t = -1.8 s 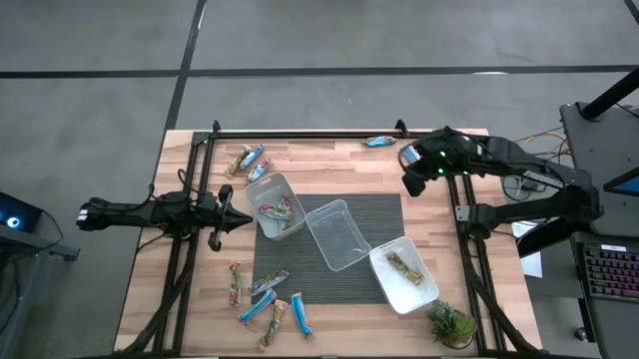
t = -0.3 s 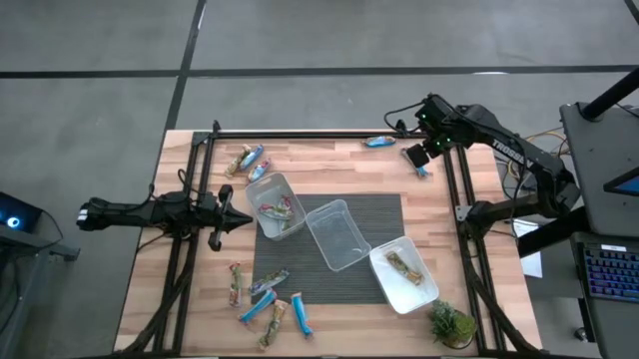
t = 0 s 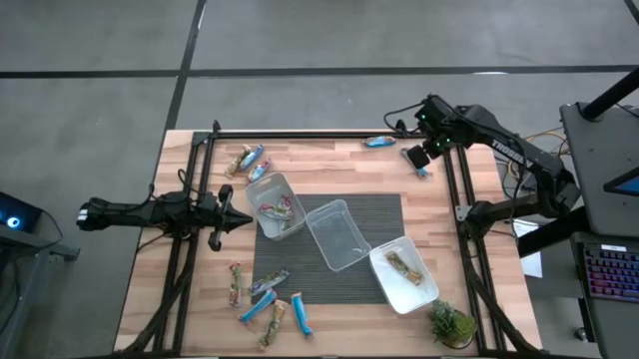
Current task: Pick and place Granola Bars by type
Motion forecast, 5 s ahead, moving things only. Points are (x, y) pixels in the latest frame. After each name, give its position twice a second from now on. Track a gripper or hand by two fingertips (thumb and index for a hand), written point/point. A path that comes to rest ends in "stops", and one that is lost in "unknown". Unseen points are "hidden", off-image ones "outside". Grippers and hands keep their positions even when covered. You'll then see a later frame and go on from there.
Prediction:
hand on the left: outside outside (443, 356)/(440, 325) (431, 330)/(429, 302) (431, 328)/(430, 301) (429, 324)/(429, 299) (427, 318)/(427, 297) (432, 320)/(434, 300) (436, 321)/(436, 302) stops
robot's right gripper: (429, 151)/(429, 151) (419, 156)/(422, 154) (406, 145)/(413, 139) (406, 136)/(415, 128) (408, 136)/(420, 124) (409, 140)/(420, 128) (404, 152)/(415, 142) (405, 156)/(416, 148) (407, 159)/(418, 151) stops

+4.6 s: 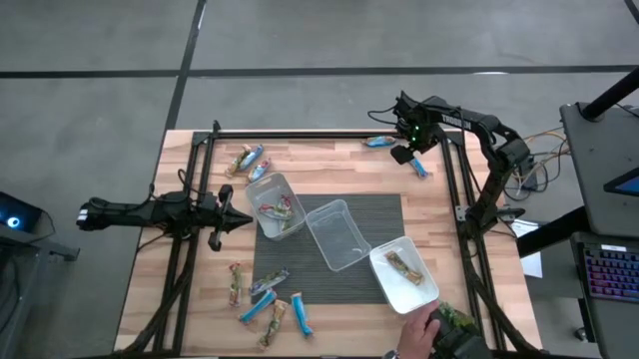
hand on the left: (436, 322)/(437, 303) (438, 324)/(439, 304) (440, 326)/(440, 305) (441, 329)/(442, 307) (441, 334)/(443, 314) stops
robot's right gripper: (408, 161)/(419, 154) (408, 160)/(419, 153) (406, 159)/(418, 153) (405, 161)/(417, 155) (409, 170)/(421, 164) (411, 171)/(422, 166) stops

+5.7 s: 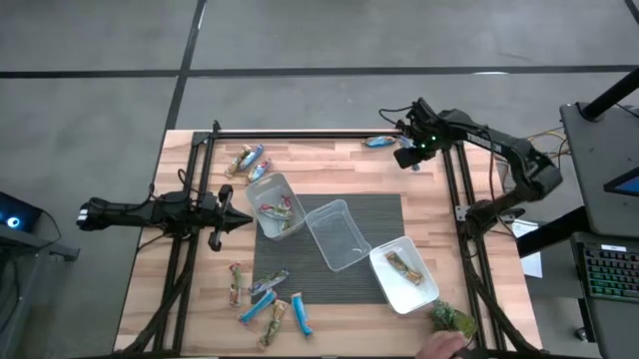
blue granola bar: (409, 154) (393, 160) (373, 172) (350, 188) (338, 201) (331, 212) (327, 218) hidden (332, 228) stops
robot's right gripper: (410, 162)/(412, 161) (398, 168)/(400, 167) (380, 184)/(381, 182) (357, 195)/(357, 192) (349, 209)/(348, 205) (346, 210)/(344, 208) (340, 215)/(338, 213) (336, 214)/(334, 211) (334, 215)/(333, 212) (336, 223)/(335, 219) (336, 226)/(333, 215)

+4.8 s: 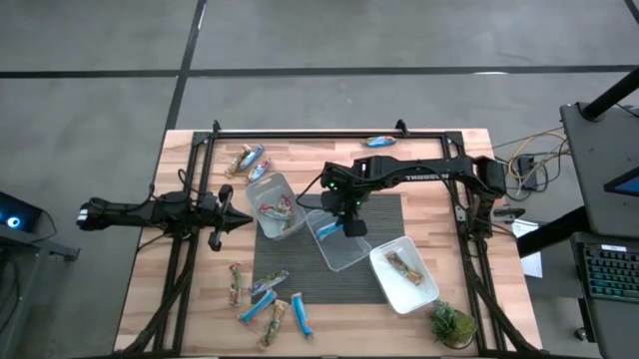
hand on the left: outside outside outside outside (412, 352)/(406, 345) (422, 329)/(416, 317) (406, 328)/(402, 305) (395, 325)/(393, 298) (388, 320)/(388, 294) (384, 320)/(386, 295) (384, 325)/(386, 300)
hand on the right: outside outside outside outside outside (429, 354)/(439, 338) (419, 344)/(428, 324) (412, 338)/(422, 316) (408, 334)/(420, 312) (406, 334)/(421, 314) (406, 339)/(425, 321)
robot's right gripper: (336, 224)/(334, 217) (336, 227)/(331, 214) (338, 218)/(334, 206) (355, 175)/(354, 162) (372, 149)/(373, 137) (377, 139)/(379, 128) (374, 141)/(374, 130) (376, 145)/(375, 134) (375, 149)/(375, 139) (376, 145)/(376, 134) (372, 142)/(376, 133)

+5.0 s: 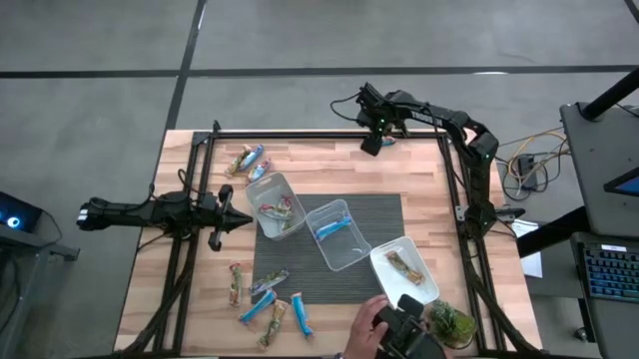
hand on the left: (384, 325)/(386, 300) (381, 327)/(383, 302) (376, 332)/(377, 306) (374, 333)/(375, 308) (373, 327)/(374, 301) (354, 320)/(355, 294) (341, 316)/(344, 291) (341, 315)/(345, 290) (343, 315)/(347, 291) (347, 313)/(352, 292) (349, 321)/(355, 299)
hand on the right: (406, 339)/(425, 321) (403, 339)/(420, 319) (401, 340)/(413, 319) (402, 341)/(416, 320) (402, 338)/(417, 318) (386, 335)/(399, 316) (377, 334)/(390, 316) (379, 335)/(392, 318) (382, 338)/(397, 321) (387, 342)/(404, 326) (393, 355)/(410, 345)
robot's right gripper: (372, 142)/(376, 133) (369, 141)/(372, 131) (368, 146)/(369, 137) (370, 147)/(371, 136) (372, 142)/(374, 131) (358, 143)/(360, 133) (353, 143)/(355, 136) (357, 139)/(357, 139) (361, 140)/(361, 140) (371, 145)/(371, 145) (365, 156)/(365, 156)

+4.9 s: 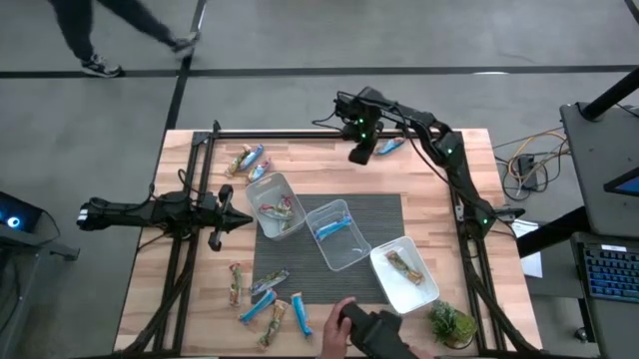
hand on the left: (347, 320)/(353, 298) (355, 325)/(360, 301) (378, 341)/(382, 314) (390, 346)/(394, 320) (392, 345)/(395, 320) (389, 342)/(392, 319) (386, 340)/(390, 317) (386, 340)/(390, 317) (388, 341)/(391, 318) (392, 347)/(395, 323) (397, 355)/(399, 329)
hand on the right: (391, 355)/(409, 346) (397, 354)/(414, 343) (412, 357)/(427, 345) (416, 352)/(429, 335) (414, 346)/(426, 326) (413, 343)/(424, 322) (411, 343)/(423, 323) (412, 344)/(424, 325) (413, 345)/(425, 328) (418, 350)/(430, 334) (423, 356)/(436, 341)
robot's right gripper: (367, 158)/(367, 158) (371, 149)/(371, 149) (374, 151)/(374, 151) (382, 154)/(382, 143) (382, 156)/(380, 143) (384, 157)/(381, 144) (384, 155)/(382, 145) (383, 152)/(383, 148) (384, 151)/(383, 149) (384, 150)/(384, 149) (386, 144)/(386, 143)

